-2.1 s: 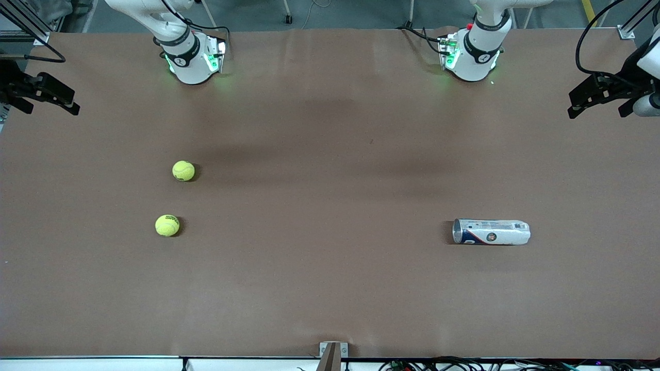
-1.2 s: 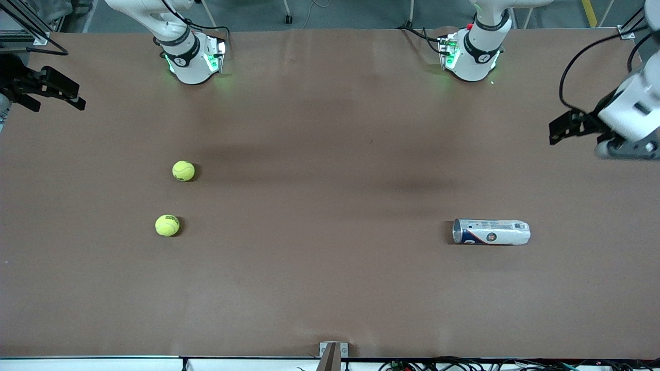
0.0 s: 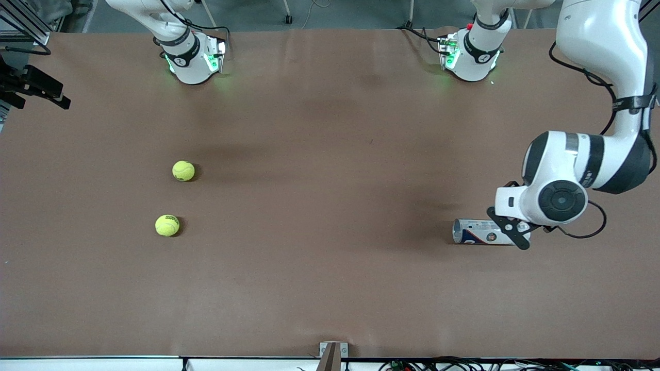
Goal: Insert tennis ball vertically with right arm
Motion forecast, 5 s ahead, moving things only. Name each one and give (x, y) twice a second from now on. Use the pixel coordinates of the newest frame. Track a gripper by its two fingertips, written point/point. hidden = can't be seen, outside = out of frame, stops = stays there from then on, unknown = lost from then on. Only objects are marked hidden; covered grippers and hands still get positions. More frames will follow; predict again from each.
white and blue tennis ball can: (491, 232) (491, 232) (491, 232) (491, 232) (491, 233) (491, 234) (493, 236) (475, 239) (422, 235) (354, 226) (325, 218)
robot's left gripper: (513, 196)/(537, 220) (508, 209)/(525, 236) (503, 215)/(516, 242) (497, 218)/(507, 245) (490, 220)/(499, 247) (490, 221)/(499, 246) (494, 226)/(501, 245) (483, 231)/(490, 250) (416, 223)/(424, 242) (352, 218)/(361, 237) (311, 212)/(321, 230)
robot's right gripper: (27, 106)/(68, 106) (43, 140)/(81, 141) (70, 170)/(105, 171) (116, 180)/(144, 183) (144, 182)/(170, 186) (159, 181)/(184, 185) (165, 177)/(190, 180) (169, 173)/(193, 176) (171, 171)/(195, 174) (175, 172)/(192, 174) (177, 173)/(193, 177)

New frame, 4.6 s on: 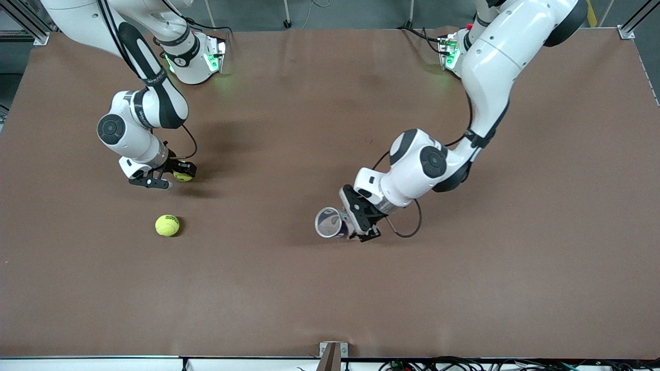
yellow tennis ball: (184, 171) (190, 171) (197, 170) (212, 168) (256, 158) (280, 173) (284, 183) (287, 189) (291, 193) (295, 197) (297, 198)
white and blue tennis ball can: (336, 224) (321, 216) (306, 208) (294, 202) stops
robot's left gripper: (341, 217)/(350, 237) (303, 208)/(313, 226) (283, 196)/(295, 212) (287, 201)/(299, 216) (290, 200)/(303, 214) (290, 200)/(303, 214) (291, 200)/(303, 215) stops
robot's right gripper: (175, 172)/(192, 174) (180, 174)/(197, 178) (192, 172)/(207, 179) (202, 167)/(217, 177) (249, 155)/(264, 168) (273, 171)/(286, 186) (278, 182)/(291, 197) (280, 185)/(292, 200) (280, 186)/(293, 202) (276, 184)/(294, 206) (225, 195)/(248, 213)

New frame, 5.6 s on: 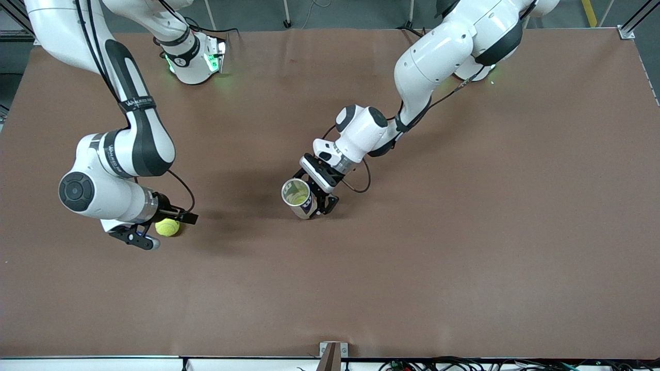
yellow tennis ball: (167, 225) (167, 225) (167, 225) (167, 225) (166, 225) (178, 221) (198, 214) (237, 200) (260, 194) (275, 192) (290, 190)
robot's right gripper: (167, 209)/(194, 218) (151, 219)/(178, 221) (144, 223)/(171, 225) (149, 223)/(174, 224) (153, 224)/(174, 225) (157, 224)/(174, 225) (186, 211)/(203, 216) (231, 193)/(247, 204) (260, 182)/(272, 198) (284, 180)/(290, 200) (290, 179)/(295, 200)

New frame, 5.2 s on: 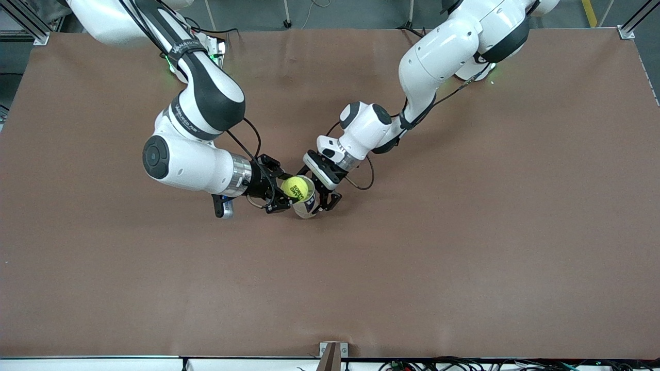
robot's left gripper: (295, 193)/(312, 213) (295, 193)/(312, 213) (295, 193)/(312, 213) (295, 193)/(313, 213) (295, 192)/(313, 213) (301, 189)/(319, 210) (316, 187)/(333, 207) (326, 179)/(343, 201) (357, 193)/(376, 216) (408, 205)/(429, 230) (468, 207)/(496, 228)
robot's right gripper: (291, 179)/(296, 199) (293, 177)/(298, 198) (297, 176)/(302, 196) (296, 172)/(304, 199) (291, 174)/(301, 203) (255, 189)/(274, 212) (189, 191)/(217, 204) (145, 183)/(178, 189) (84, 173)/(121, 174) (64, 154)/(104, 156) (61, 150)/(102, 151)

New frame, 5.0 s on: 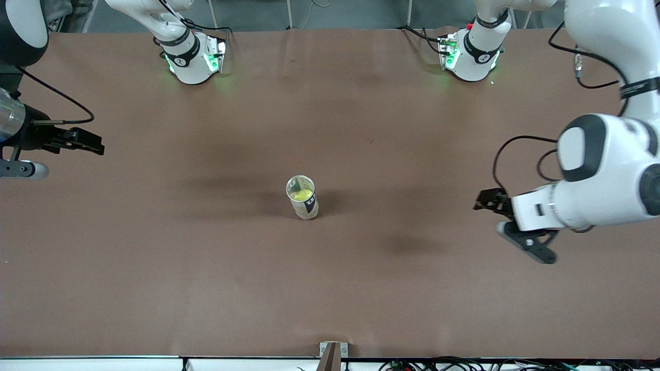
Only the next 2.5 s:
robot's left gripper: (477, 207)/(505, 228) (535, 193)/(575, 208) (578, 174)/(625, 183) (608, 146)/(657, 151) (599, 128)/(643, 129) (589, 123)/(634, 124)
robot's right gripper: (61, 149)/(102, 150) (57, 142)/(99, 143) (48, 141)/(91, 142) (54, 139)/(97, 139) (58, 131)/(101, 131) (57, 130)/(100, 130)

